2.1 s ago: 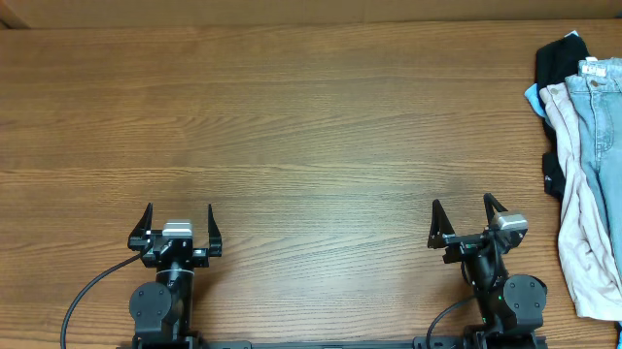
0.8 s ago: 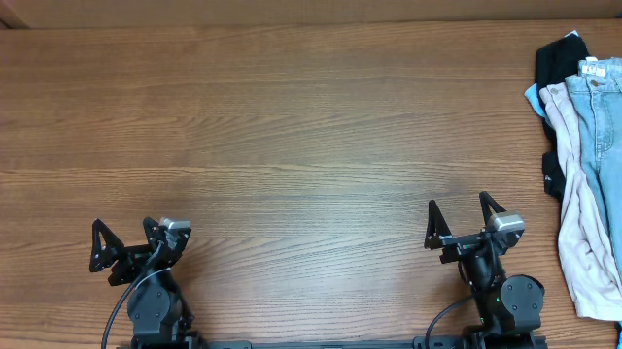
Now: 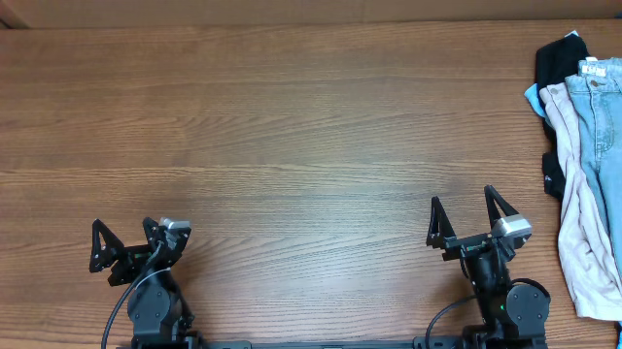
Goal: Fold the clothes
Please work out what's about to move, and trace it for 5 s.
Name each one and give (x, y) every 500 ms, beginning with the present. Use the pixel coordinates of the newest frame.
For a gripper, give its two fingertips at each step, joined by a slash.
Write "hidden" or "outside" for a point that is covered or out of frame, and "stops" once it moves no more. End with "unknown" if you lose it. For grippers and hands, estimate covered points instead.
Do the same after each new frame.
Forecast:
light blue denim shorts: (605, 145) (605, 145) (605, 145) (605, 145) (605, 145) (605, 145) (605, 145) (605, 145) (605, 145) (605, 145) (592, 157)
robot's left gripper: (98, 223)/(145, 220) (105, 218)/(153, 217) (164, 207)/(205, 198) (142, 188)/(188, 176) (151, 129)/(203, 116) (177, 142)/(222, 131) (176, 136)/(222, 126) (176, 134)/(222, 124) (176, 134)/(222, 124) (175, 134)/(221, 124) (173, 126)/(219, 117)
robot's right gripper: (435, 198)/(485, 187) (435, 198)/(485, 187) (433, 199)/(482, 188) (459, 192)/(514, 182) (448, 125)/(504, 126) (458, 112)/(506, 127) (580, 140)/(617, 178) (619, 159)/outside (600, 176)/outside (603, 188)/(612, 196) (611, 175)/(611, 175)

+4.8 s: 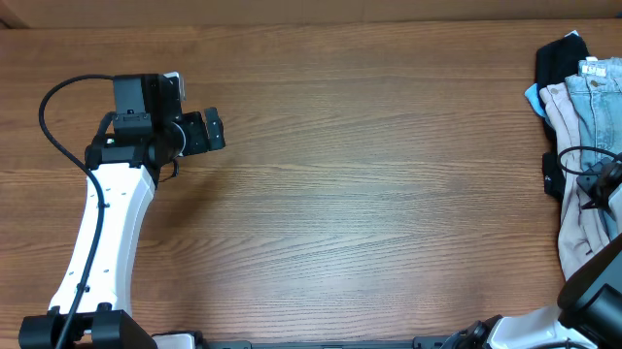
light blue denim shorts: (605, 145) (573, 175) (462, 200) (397, 212) (397, 212) (397, 212) (381, 214) (320, 225) (280, 241) stops
robot's left gripper: (174, 134)/(220, 124) (172, 119)/(218, 109) (158, 121)/(206, 110) (156, 128)/(204, 116) (159, 130)/(207, 119) (159, 126)/(206, 116) (125, 86)/(176, 73) (50, 75)/(106, 55) (56, 81)/(110, 64) (130, 134)/(176, 120) (158, 166)/(197, 155)
robot's right gripper: (606, 192)/(606, 192) (553, 140)/(553, 140) (365, 174)/(380, 173) (407, 129)/(437, 137) (417, 140)/(444, 148) (420, 146)/(428, 148) (406, 122)/(407, 122) (245, 166)/(246, 166) (219, 219)/(252, 200) (354, 134)/(401, 140) (383, 128)/(429, 134)

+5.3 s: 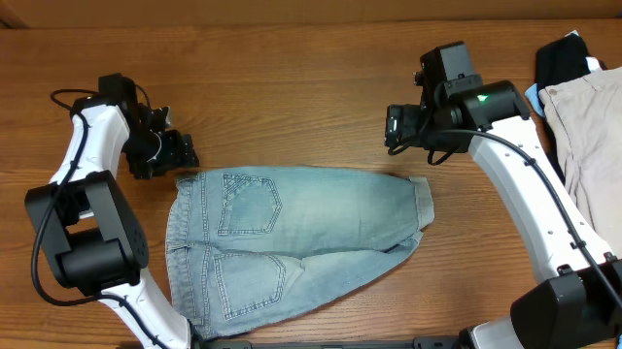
light blue denim shorts: (280, 241) (280, 241) (280, 241) (280, 241) (280, 241) (278, 237) (272, 225) (251, 198) (238, 182) (236, 181) (264, 114)
robot's left gripper: (168, 172)/(199, 163) (181, 179)/(209, 172) (180, 184)/(208, 178) (166, 183)/(200, 175) (168, 181)/(198, 172) (181, 181)/(197, 177) (186, 153)/(187, 152) (170, 100)/(171, 100) (170, 100)/(171, 100) (167, 92)/(168, 91) (130, 1)/(130, 1)
robot's right gripper: (389, 134)/(434, 138) (400, 147)/(442, 153) (400, 152)/(441, 158) (400, 151)/(441, 157) (399, 147)/(440, 154) (399, 146)/(440, 152) (401, 147)/(435, 152) (382, 160)/(406, 165) (379, 177)/(395, 184) (388, 168)/(388, 168) (468, 80)/(468, 80)

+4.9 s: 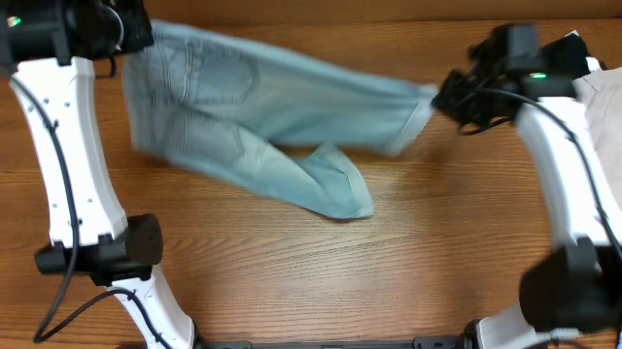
light blue denim shorts: (262, 110) (269, 125) (275, 139) (301, 121) (301, 117) (297, 118) stops
robot's left gripper: (137, 25)/(138, 24) outside (62, 3)/(63, 3) outside (188, 4)/(194, 3) (167, 7)/outside outside (104, 17)/(167, 1) (112, 30)/(173, 14) (126, 38)/(183, 22) (127, 39)/(184, 23)
robot's right gripper: (440, 99)/(440, 99) (579, 84)/(579, 84) outside (557, 94)/(557, 94) (466, 73)/(466, 73) (437, 65)/(472, 85) (406, 115)/(451, 130) (351, 196)/(383, 194) (352, 220)/(370, 217) (354, 223)/(370, 220) (359, 226)/(359, 226)

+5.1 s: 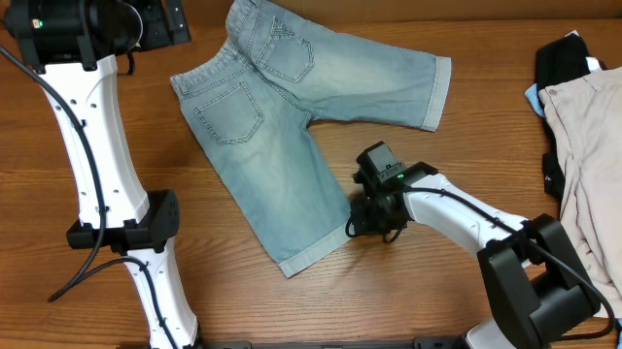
light blue denim shorts: (296, 117) (318, 128) (339, 139) (339, 139) (337, 141) (334, 143) (324, 143) (301, 134) (288, 130) stops
robot's left gripper: (127, 39)/(184, 23) (124, 38)/(181, 25) (178, 55)/(227, 55) (262, 64)/(301, 77) (269, 87)/(305, 97) (249, 107)/(288, 115) (233, 123)/(273, 127) (198, 126)/(239, 121) (189, 122)/(230, 115) (127, 51)/(187, 40) (69, 183)/(126, 144)
robot's right gripper: (362, 228)/(362, 228) (425, 223)/(425, 223) (445, 146)/(477, 168) (442, 138)/(482, 158) (445, 138)/(486, 158) (445, 138)/(486, 158) (445, 138)/(486, 158) (446, 134)/(487, 154) (448, 123)/(489, 143) (478, 117)/(527, 141) (461, 165)/(515, 184)

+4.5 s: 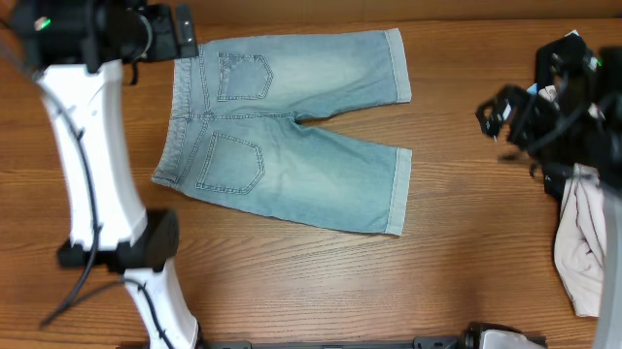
robot's left gripper: (131, 50)/(190, 39) (73, 173)/(132, 137) (104, 208)/(126, 169) (152, 182)/(168, 153) (164, 195)/(178, 171) (162, 185)/(172, 168) (167, 178)/(168, 177) (168, 180)/(168, 180) (168, 182)/(169, 180) (168, 183)/(169, 182) (174, 192)/(174, 192)
robot's right gripper: (477, 112)/(525, 136) (463, 166)/(517, 186) (424, 163)/(467, 182) (420, 176)/(459, 194) (419, 181)/(455, 201) (396, 183)/(428, 199) (373, 202)/(400, 213) (376, 226)/(398, 236) (376, 224)/(399, 234) (386, 231)/(406, 240) (411, 233)/(412, 233)

